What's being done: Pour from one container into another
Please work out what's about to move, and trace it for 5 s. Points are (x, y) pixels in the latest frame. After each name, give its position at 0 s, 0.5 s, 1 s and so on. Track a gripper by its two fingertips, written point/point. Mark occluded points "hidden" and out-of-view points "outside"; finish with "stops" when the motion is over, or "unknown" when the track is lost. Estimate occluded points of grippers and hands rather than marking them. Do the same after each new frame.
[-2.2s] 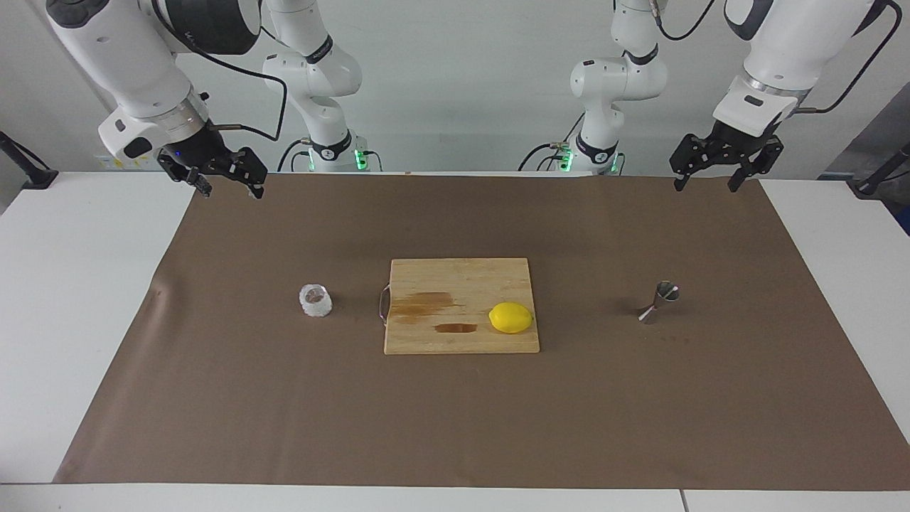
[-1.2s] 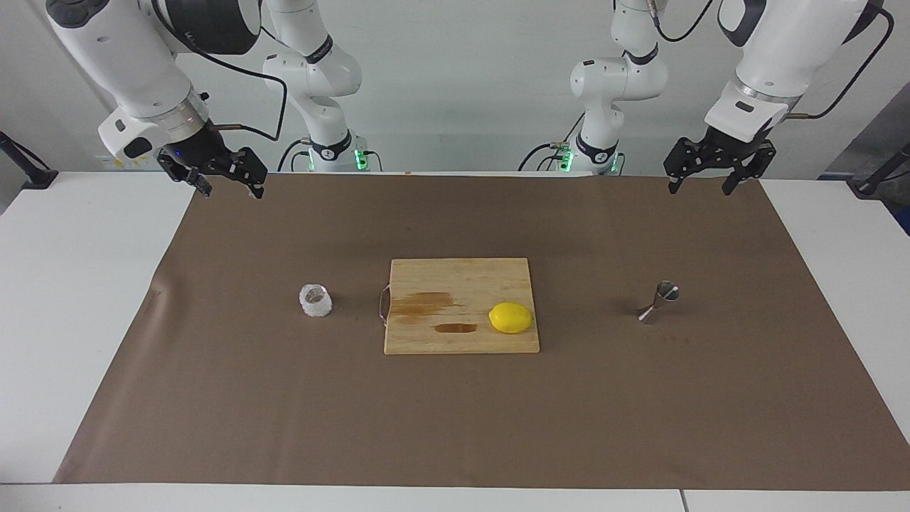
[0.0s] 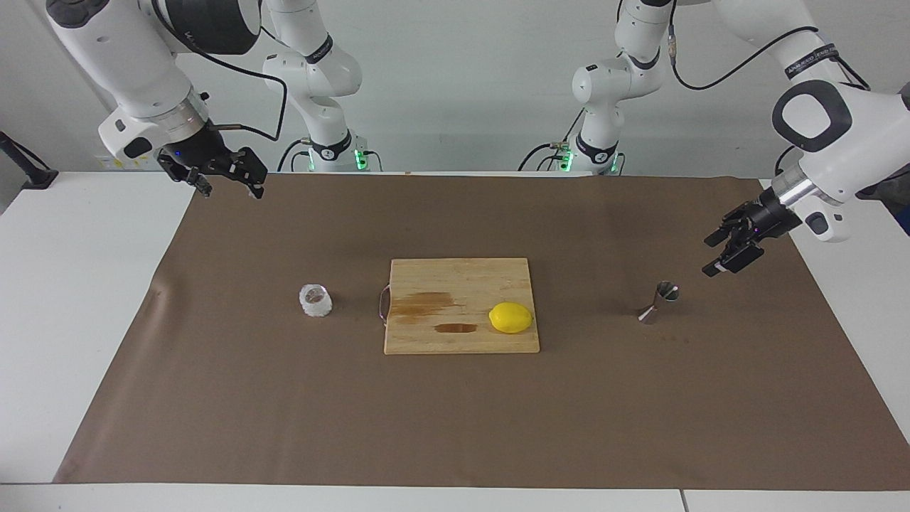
metal jigger: (658, 302) (658, 302) (658, 302) (658, 302) (658, 302) (658, 302) (658, 302) (658, 302) (656, 302) (655, 302) (626, 297)
robot's left gripper: (712, 276)/(708, 248) (694, 294)/(681, 260) (701, 309)/(678, 275) (686, 308)/(663, 274) (682, 308)/(658, 274) (678, 306)/(655, 273) (678, 306)/(654, 273) (677, 308)/(654, 277) (668, 304)/(654, 286) (670, 303)/(656, 285) (624, 298)/(612, 277)

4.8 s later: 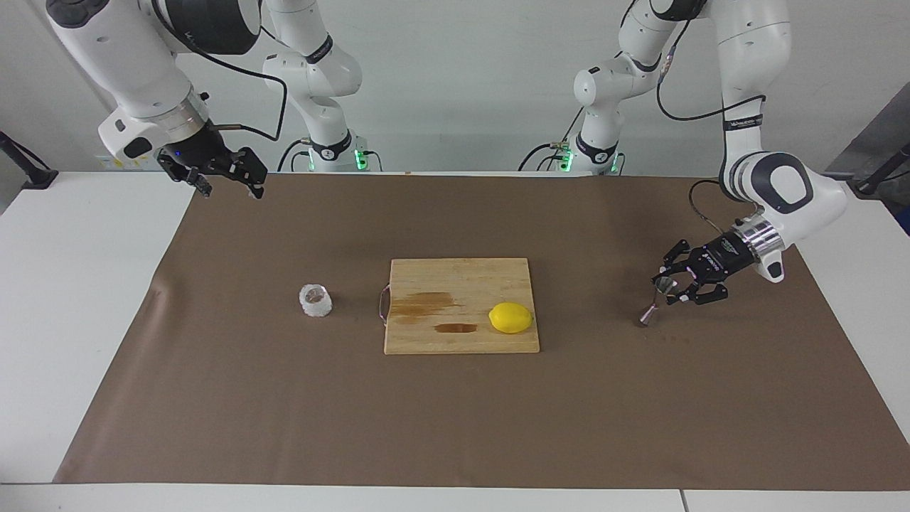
metal jigger: (655, 302) (596, 293) (517, 293) (502, 294) (426, 290) stops
robot's left gripper: (654, 303)/(640, 283) (589, 299)/(576, 277) (514, 300)/(498, 280) (456, 289)/(439, 272) (428, 295)/(412, 278) (429, 297)/(414, 281) (432, 301)/(417, 285) (434, 303)/(419, 287) (448, 308)/(420, 279) (439, 293)/(411, 263) (452, 292)/(426, 260)

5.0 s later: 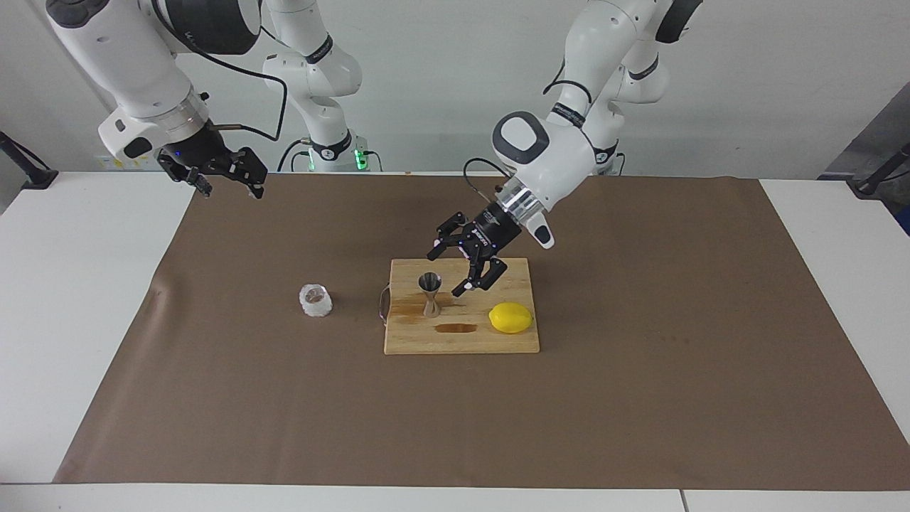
robot's left gripper: (454, 293)/(428, 261) (466, 294)/(457, 261) (489, 297)/(491, 267) (513, 295)/(521, 266) (522, 284)/(541, 261) (537, 281)/(566, 264) (552, 272)/(589, 262) (612, 260)/(653, 252) (669, 246)/(712, 238) (688, 216)/(734, 211) (691, 191)/(741, 189)

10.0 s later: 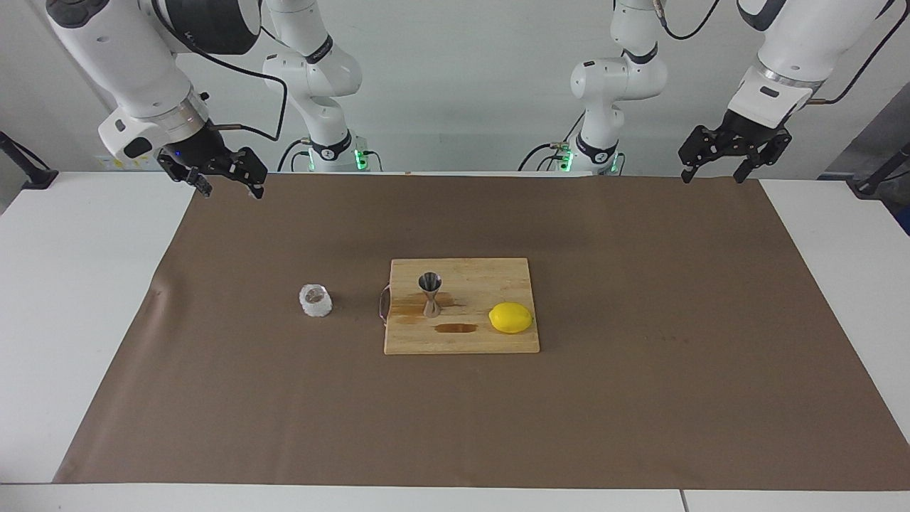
small clear glass cup: (316, 300) (316, 300) (316, 300) (316, 300) (316, 300) (316, 300) (316, 300) (316, 300) (316, 301) (322, 300) (340, 295)
robot's right gripper: (210, 192)/(258, 194) (210, 192)/(258, 194) (211, 191)/(259, 192) (198, 202)/(250, 188) (232, 255)/(268, 224) (270, 303)/(292, 268) (290, 309)/(308, 274) (309, 318)/(323, 284) (314, 320)/(328, 289) (320, 315)/(328, 297) (338, 312)/(345, 293)

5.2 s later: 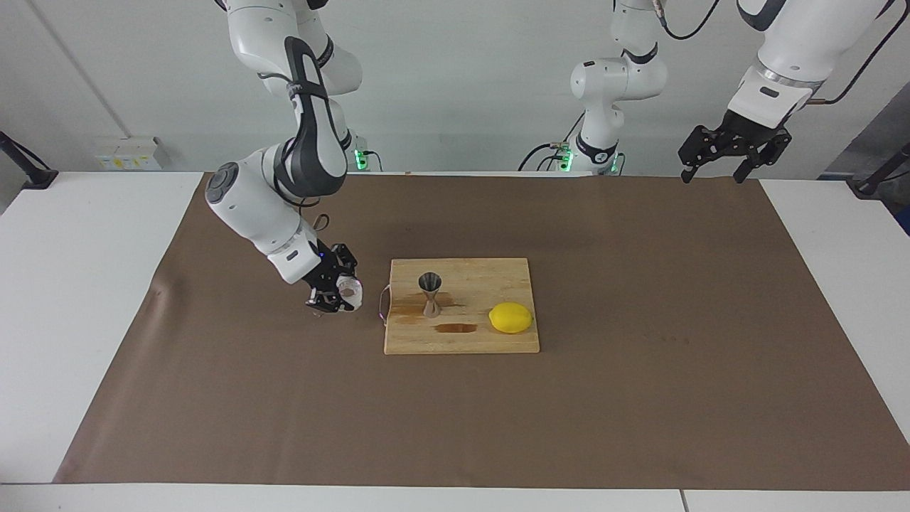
small clear glass cup: (347, 293) (373, 279) (392, 271) (407, 269) (407, 276) stops
robot's right gripper: (349, 309)/(357, 290) (383, 292)/(391, 272) (409, 281)/(415, 264) (409, 286)/(414, 268) (413, 290)/(417, 272) stops

